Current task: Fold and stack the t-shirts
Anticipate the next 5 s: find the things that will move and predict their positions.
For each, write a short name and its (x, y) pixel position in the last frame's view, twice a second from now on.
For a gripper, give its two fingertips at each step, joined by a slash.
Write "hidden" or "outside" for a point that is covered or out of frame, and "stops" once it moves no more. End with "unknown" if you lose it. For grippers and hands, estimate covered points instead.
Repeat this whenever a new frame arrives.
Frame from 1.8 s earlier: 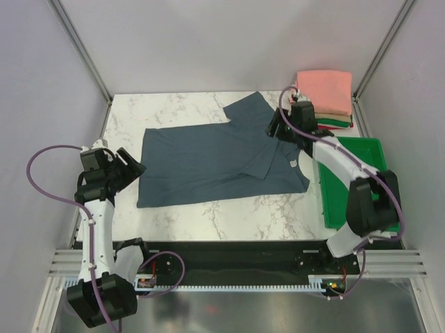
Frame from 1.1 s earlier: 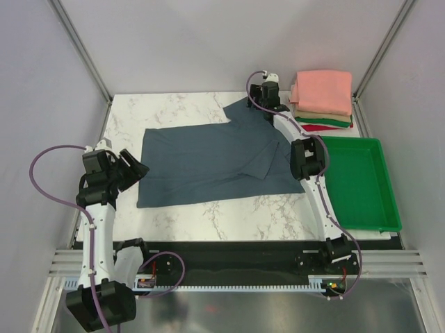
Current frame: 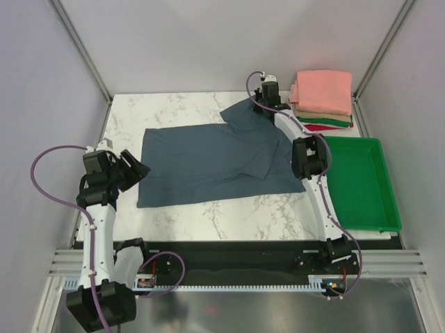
slate blue t-shirt: (222, 157) (223, 157) (220, 166) (220, 167) (220, 167) (220, 167) (220, 168) (221, 171) stops
robot's left gripper: (137, 177)/(148, 169) (132, 169)/(144, 160) (134, 140)/(142, 133) (141, 136)/(150, 130) (143, 132)/(148, 129) (150, 131)/(150, 131) (138, 129)/(138, 129) (138, 139)/(138, 139) (129, 161)/(137, 156) (131, 164)/(144, 156) (162, 178)/(175, 173)
robot's right gripper: (254, 106)/(254, 106) (262, 95)/(262, 95) (263, 145)/(263, 145) (262, 146)/(262, 146) (262, 145)/(262, 145) (266, 145)/(266, 145) (280, 137)/(280, 137) (291, 144)/(291, 144) (294, 158)/(305, 163) (288, 162)/(303, 169) (268, 165)/(283, 172)

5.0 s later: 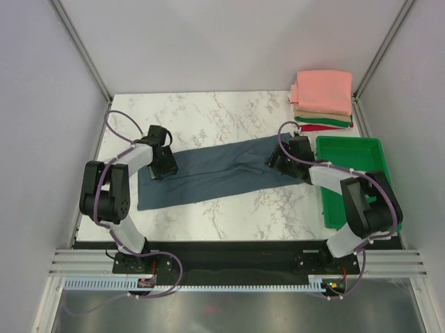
slate blue t-shirt: (221, 172) (218, 166) (230, 173) (231, 173) (231, 173) (231, 173) (231, 173) (231, 172) (230, 163) (229, 148) (229, 146)
robot's left gripper: (163, 178)/(175, 173) (197, 192)/(207, 188) (227, 229)/(239, 227) (214, 222)/(228, 220) (193, 226)/(206, 224) (188, 232)/(200, 229) (191, 236)/(202, 233) (201, 236)/(201, 236) (210, 213)/(210, 213) (200, 170)/(200, 170) (206, 151)/(206, 151)
robot's right gripper: (267, 163)/(282, 169) (242, 119)/(254, 124) (229, 111)/(239, 115) (227, 110)/(241, 115) (255, 142)/(273, 145) (258, 227)/(270, 228) (257, 235)/(262, 236) (260, 235)/(260, 235) (254, 203)/(254, 203) (257, 161)/(257, 161) (254, 149)/(254, 149)

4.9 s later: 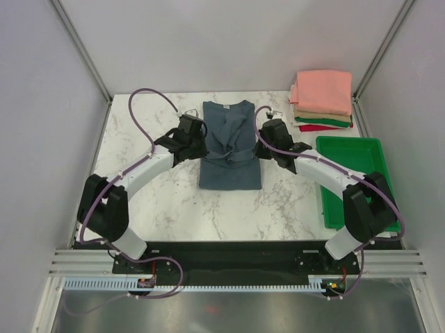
slate blue t-shirt: (229, 146) (229, 145) (229, 145) (229, 145) (229, 145) (229, 147) (229, 166) (228, 167) (226, 159) (225, 151) (223, 148)
robot's left gripper: (206, 152)/(206, 152) (203, 131)/(208, 130) (191, 148)/(197, 147) (193, 181)/(203, 178) (200, 186)/(209, 183) (206, 183)/(206, 183) (213, 206)/(213, 206) (203, 182)/(203, 182) (196, 158)/(196, 158) (192, 128)/(202, 122) (173, 148)/(186, 143)
robot's right gripper: (255, 150)/(255, 150) (248, 128)/(259, 130) (255, 151)/(268, 154) (250, 181)/(260, 183) (250, 181)/(255, 182) (253, 183)/(253, 183) (265, 195)/(265, 195) (262, 173)/(262, 173) (253, 148)/(253, 148) (242, 112)/(258, 118) (243, 136)/(259, 142)

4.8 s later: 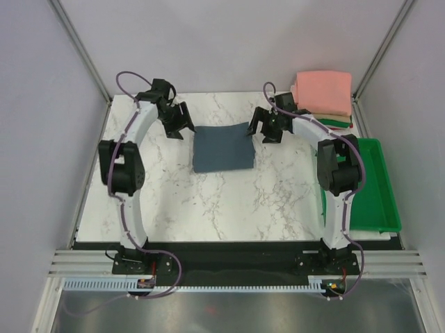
slate blue t-shirt: (224, 148) (223, 149) (221, 150) (223, 150) (274, 102) (297, 77) (306, 76) (315, 82) (322, 88) stops
robot's left gripper: (184, 137)/(196, 131) (166, 174)/(179, 169) (158, 182)/(172, 178) (154, 179)/(167, 175) stops
robot's right gripper: (246, 134)/(263, 141) (241, 133)/(256, 139) (244, 138)/(246, 139) (244, 137)/(244, 137) (277, 85)/(277, 85) (307, 55)/(307, 55) (318, 57)/(318, 57) (334, 58)/(334, 58) (346, 78)/(346, 78) (348, 81)/(348, 81) (345, 79)/(348, 82)

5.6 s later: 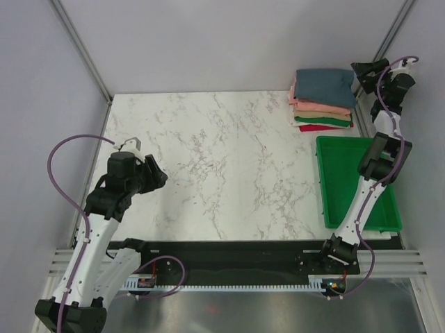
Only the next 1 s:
robot's right gripper: (354, 65)/(360, 76) (366, 43)/(376, 54) (273, 137)/(290, 139)

